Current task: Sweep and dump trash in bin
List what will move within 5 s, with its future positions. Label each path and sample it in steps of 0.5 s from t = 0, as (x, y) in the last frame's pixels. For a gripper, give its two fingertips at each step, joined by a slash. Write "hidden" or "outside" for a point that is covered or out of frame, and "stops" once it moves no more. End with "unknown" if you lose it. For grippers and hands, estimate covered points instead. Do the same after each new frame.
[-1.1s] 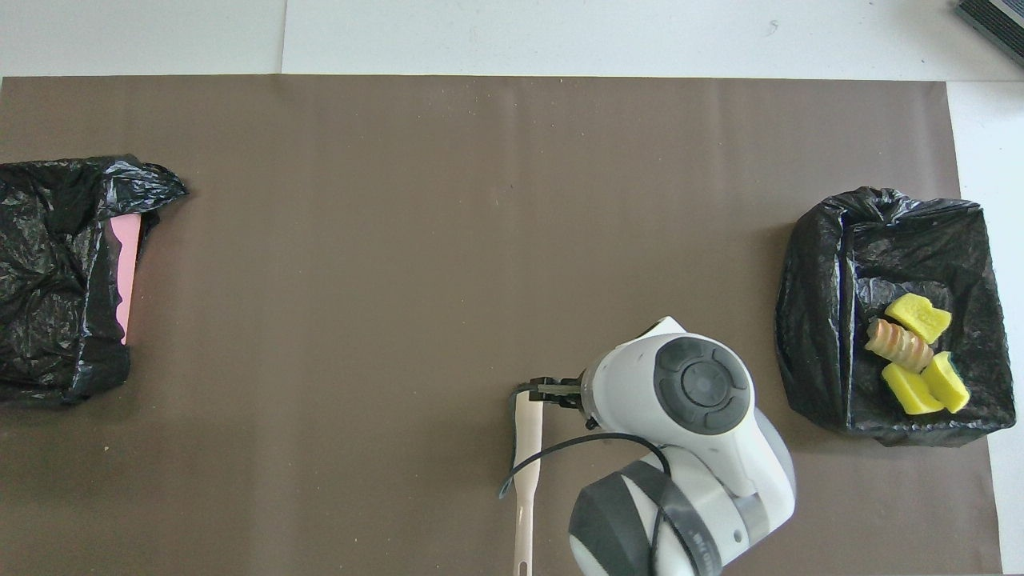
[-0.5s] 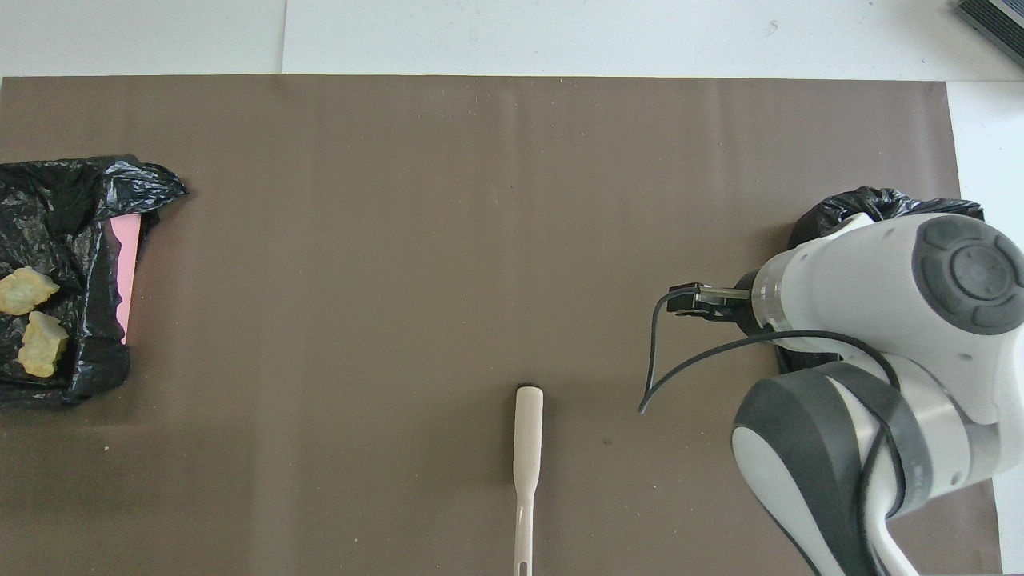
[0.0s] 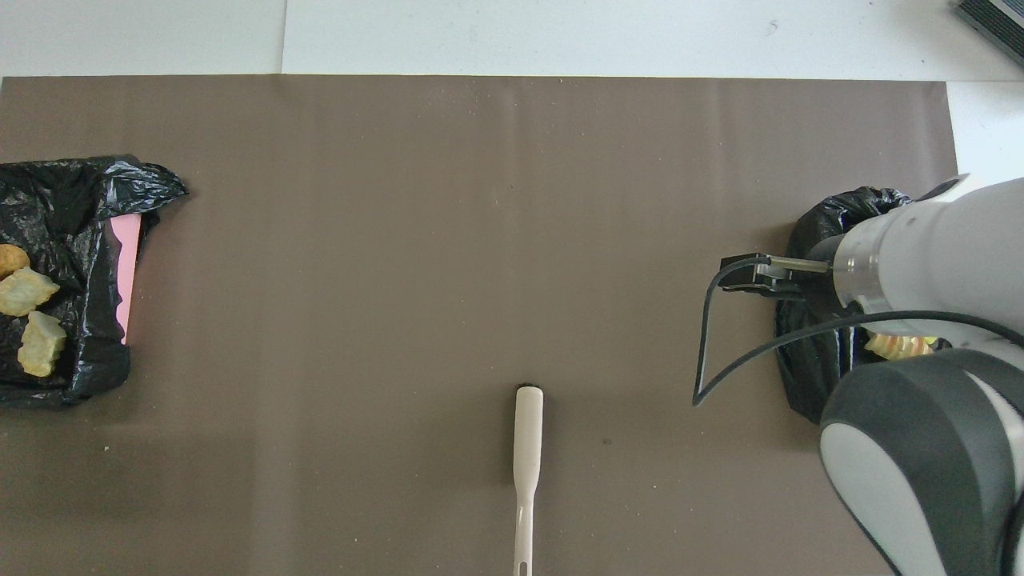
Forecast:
beige dustpan: hidden (123, 245) (317, 214) (414, 202) (493, 193) (516, 193) (520, 202) stops
robot's left gripper: outside (60, 335)/(37, 321) (295, 300)/(272, 294) (444, 278)/(423, 276) (506, 270)/(485, 268) (519, 272)/(499, 271) (534, 274)/(504, 274) (543, 269)/(485, 268) (423, 248)/(358, 254) (260, 253)/(179, 253) (19, 291)/outside
robot's right gripper: (890, 285)/(801, 267) outside/(1010, 279) outside/(978, 281) outside/(975, 290) outside/(966, 298) outside/(967, 300) outside/(967, 300) outside/(967, 300) outside/(967, 300) outside/(966, 300) outside/(963, 308)

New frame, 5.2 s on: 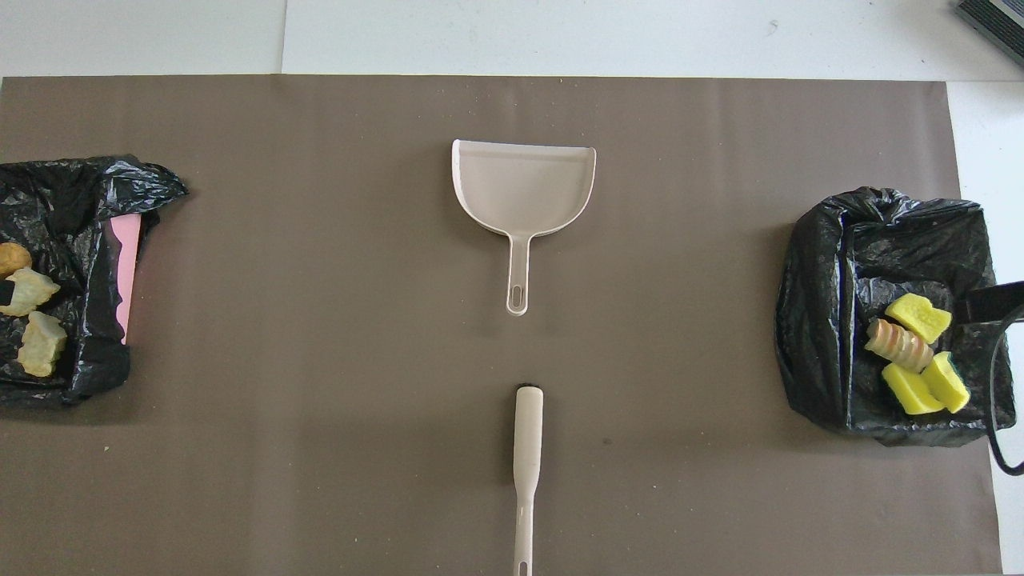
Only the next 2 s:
robot's left gripper: outside outside outside (8, 286)/outside (52, 283)/outside

